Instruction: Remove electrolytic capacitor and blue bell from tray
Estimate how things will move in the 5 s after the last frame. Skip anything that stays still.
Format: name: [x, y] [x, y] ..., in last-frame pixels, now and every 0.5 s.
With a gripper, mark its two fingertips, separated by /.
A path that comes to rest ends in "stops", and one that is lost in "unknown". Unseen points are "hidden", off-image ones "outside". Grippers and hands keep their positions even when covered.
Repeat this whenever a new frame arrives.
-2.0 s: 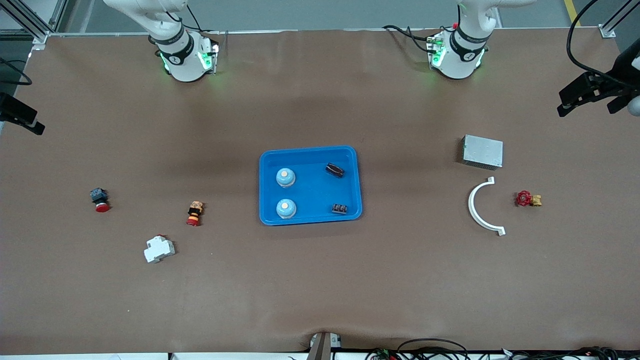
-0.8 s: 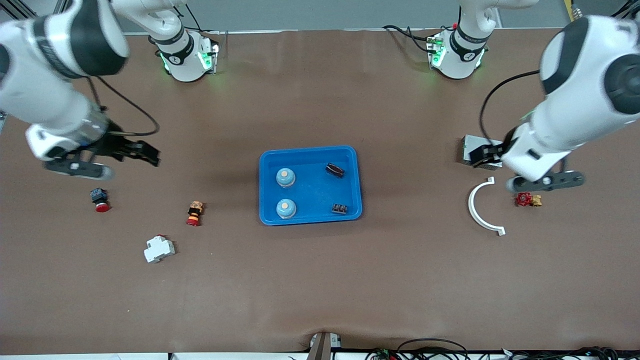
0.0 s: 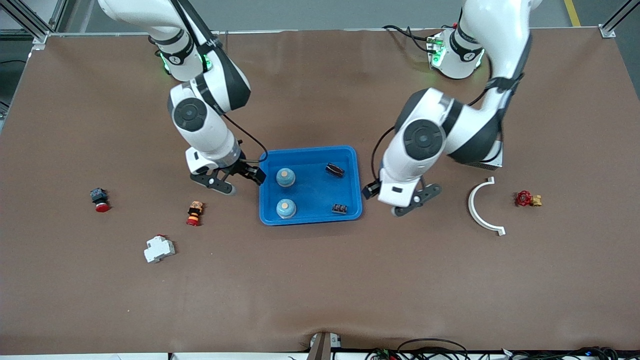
light blue bell: [285, 177] [285, 177] [285, 177] [285, 177] [284, 180] [267, 186] [219, 191] [167, 192] [144, 193] [141, 196] [141, 199]
dark brown cylindrical capacitor: [335, 170] [335, 170] hidden hidden [354, 195] [412, 205] [451, 208] [461, 207] [469, 206] [478, 206] [487, 205]
robot's left gripper: [372, 194]/[396, 180] [343, 191]/[358, 175] [335, 180]/[345, 167] [336, 178]/[341, 171] [355, 195]/[359, 187] [413, 201]/[418, 192] [450, 204]/[457, 196] [461, 200]/[468, 193] [461, 199]/[467, 192] [497, 199]/[505, 193] [503, 206]/[512, 199]
robot's right gripper: [234, 173]/[259, 182] [252, 175]/[275, 185] [264, 174]/[286, 185] [276, 175]/[296, 185] [279, 178]/[295, 186] [270, 181]/[286, 189] [215, 193]/[234, 197] [156, 192]/[176, 193] [133, 193]/[152, 193] [136, 198]/[153, 197] [137, 202]/[153, 200]

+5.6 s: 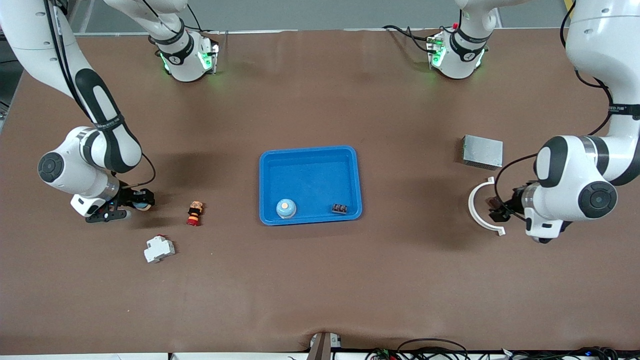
light blue bell: [286, 208] [286, 208] [286, 208] [286, 208] [286, 208] [286, 208] [286, 208] [285, 210] [285, 212] [284, 212] [267, 215]
robot's left gripper: [494, 211]/[515, 193] [421, 202]/[442, 180] [365, 197]/[387, 179] [333, 199]/[358, 189] [325, 202]/[350, 195] [326, 203]/[349, 198] [332, 207]/[352, 203] [339, 208]/[345, 207] [338, 208]/[342, 208] [339, 206]/[342, 205] [337, 199]/[340, 198]
robot's right gripper: [135, 205]/[152, 202] [132, 206]/[149, 203] [128, 207]/[147, 204] [118, 207]/[143, 204] [149, 206]/[176, 207] [209, 198]/[236, 205] [249, 196]/[273, 206] [271, 201]/[293, 212] [274, 203]/[296, 214] [279, 207]/[294, 215] [266, 206]/[283, 215]

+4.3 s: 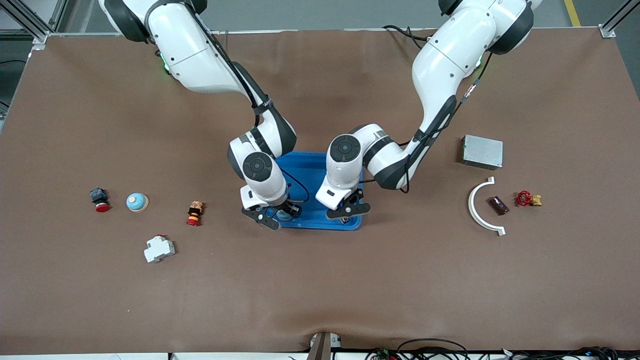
light blue bell: [285, 212] [282, 211] [244, 219] [185, 227] [129, 230] [107, 232] [103, 234] [103, 237] [102, 238] stops
small black and grey capacitor: [344, 218] [343, 211] [351, 209] [371, 215] hidden [442, 209] [446, 207] [450, 205] [454, 207] [458, 214] [461, 218]
robot's left gripper: [339, 208]/[342, 207] [337, 201]/[340, 201] [341, 199]/[344, 198] [361, 205]/[365, 203] [402, 216]/[406, 214] [444, 214]/[448, 213] [452, 209]/[455, 208] [459, 207]/[463, 207] [459, 209]/[463, 208] [455, 211]/[470, 209] [460, 214]/[490, 211]
robot's right gripper: [277, 206]/[294, 215] [276, 204]/[292, 213] [235, 215]/[254, 221] [177, 225]/[198, 226] [121, 230]/[141, 227] [94, 234]/[113, 227] [94, 239]/[113, 232] [94, 240]/[112, 234] stops

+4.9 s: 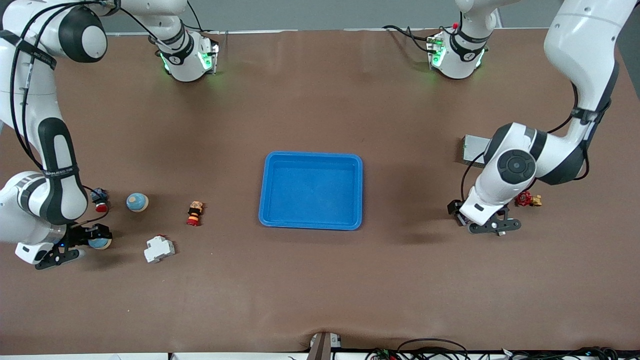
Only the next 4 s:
robot's left gripper: [457, 214]/[486, 211] [489, 212]/[525, 203] [542, 201]/[586, 196] [554, 167]/[600, 164] [549, 131]/[595, 129] [552, 109]/[597, 108] [554, 106]/[600, 106] [560, 111]/[606, 109] [560, 114]/[607, 112]
robot's right gripper: [92, 242]/[109, 236] [90, 242]/[110, 235] [95, 243]/[119, 236] [104, 242]/[133, 237] [91, 230]/[124, 228] [62, 189]/[100, 187] [31, 152]/[73, 151] [25, 142]/[66, 142] [24, 137]/[64, 138]

